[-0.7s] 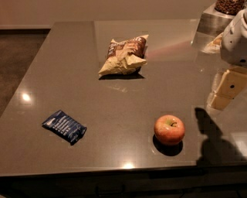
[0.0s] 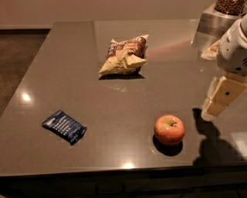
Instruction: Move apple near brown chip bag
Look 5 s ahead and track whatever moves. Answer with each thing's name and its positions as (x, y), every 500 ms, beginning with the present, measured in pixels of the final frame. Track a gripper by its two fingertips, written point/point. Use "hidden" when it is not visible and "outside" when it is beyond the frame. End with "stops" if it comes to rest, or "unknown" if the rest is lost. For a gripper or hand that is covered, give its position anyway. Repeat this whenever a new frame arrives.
red apple: (169, 130) (169, 130) (169, 130) (169, 130) (169, 127) (168, 122) (162, 109) (153, 93) (152, 79) (154, 70) (155, 70)
robot gripper: (203, 56)/(206, 118) (190, 72)/(193, 133) (178, 87)/(183, 146) (167, 94)/(174, 152) (163, 103)/(169, 148) (163, 106)/(167, 139) (157, 94)/(160, 125) (149, 79)/(152, 107) (150, 67)/(151, 92) (152, 60)/(152, 83) (154, 61)/(152, 82)

